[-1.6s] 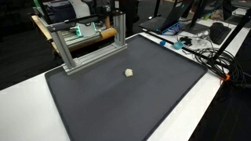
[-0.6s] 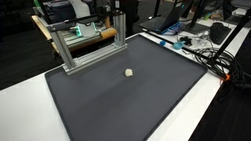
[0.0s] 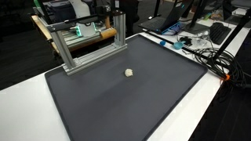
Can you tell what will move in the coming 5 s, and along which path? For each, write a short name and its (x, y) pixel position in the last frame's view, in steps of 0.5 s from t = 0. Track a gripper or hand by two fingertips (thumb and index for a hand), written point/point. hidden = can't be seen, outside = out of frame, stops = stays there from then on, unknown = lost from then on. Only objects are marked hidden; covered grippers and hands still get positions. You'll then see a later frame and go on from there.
gripper: outside outside outside outside (98, 4)/(111, 3) (99, 3)/(113, 2) (99, 2)/(113, 0) (99, 2)/(114, 0) (102, 4)/(116, 2) (99, 7)/(113, 5) (98, 7)/(113, 4)

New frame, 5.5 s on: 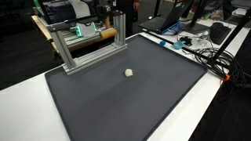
gripper: (98, 5)/(113, 2) (101, 8)/(114, 5) (102, 7)/(116, 4) (104, 5)/(118, 2) (105, 6)/(118, 2) (105, 4)/(119, 0) (104, 3)/outside (102, 6)/(115, 3) (99, 7)/(112, 5) (100, 8)/(111, 6) (101, 9)/(111, 8)

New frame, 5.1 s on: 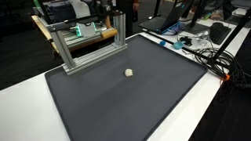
wooden hand roller: (109, 29) (109, 28) (108, 28) (108, 28) (111, 29) (122, 31) (133, 33) (142, 36) (141, 38) (136, 46) (132, 59)
human hand: (133, 9)/(135, 11) (134, 9)/(136, 11) (134, 9)/(136, 11) (134, 9)/(136, 11) (134, 9)/(136, 11) (140, 10)/(142, 12) outside outside (151, 15)/(153, 17) (149, 15)/(151, 17) (148, 16)/(150, 18)
gripper: (101, 9)/(110, 8) (102, 9)/(109, 9) (101, 9)/(108, 8) (101, 9)/(108, 7) (104, 10)/(111, 8) (114, 10)/(121, 8) (133, 12)/(140, 10) (139, 15)/(146, 13) (138, 17)/(145, 15) (134, 26)/(141, 25) (129, 42)/(137, 40)

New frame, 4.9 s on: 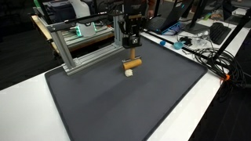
wooden hand roller: (132, 59) (130, 60) (129, 61) (129, 63) (128, 64) (128, 64) (130, 66) (132, 68) (135, 74) (134, 80) (132, 74)
gripper: (129, 41)/(137, 40) (127, 43)/(135, 41) (125, 43)/(133, 41) (125, 45)/(133, 43) (125, 48)/(132, 46) (126, 49)/(133, 47) (128, 50)/(136, 48) (130, 52)/(138, 50) (132, 57)/(141, 55) (131, 62)/(140, 62) (126, 55)/(136, 53)

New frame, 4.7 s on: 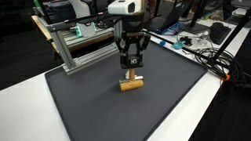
wooden hand roller: (131, 80) (133, 69) (132, 68) (132, 68) (131, 67) (128, 66) (125, 63) (125, 57) (129, 61) (132, 66) (132, 66)
gripper: (127, 61)/(137, 60) (128, 50)/(137, 48) (129, 51)/(137, 49) (129, 52)/(137, 50) (128, 51)/(135, 49) (126, 49)/(133, 48) (123, 49)/(130, 47) (121, 36)/(128, 34) (128, 33)/(132, 29) (133, 47)/(133, 42) (133, 48)/(131, 42)

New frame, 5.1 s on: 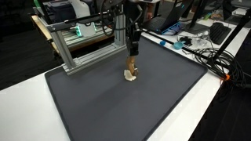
wooden hand roller: (132, 65) (133, 66) (134, 71) (131, 73) (129, 73) (127, 74) (117, 76) (106, 78) (114, 74) (125, 67) (126, 68)
gripper: (132, 47)/(130, 42) (133, 48)/(131, 43) (134, 56)/(132, 51) (131, 57)/(129, 52) (131, 57)/(128, 52) (130, 56)/(128, 52) (125, 59)/(123, 54) (112, 64)/(111, 59) (117, 54)/(119, 49) (126, 48)/(128, 44) (127, 52)/(130, 46)

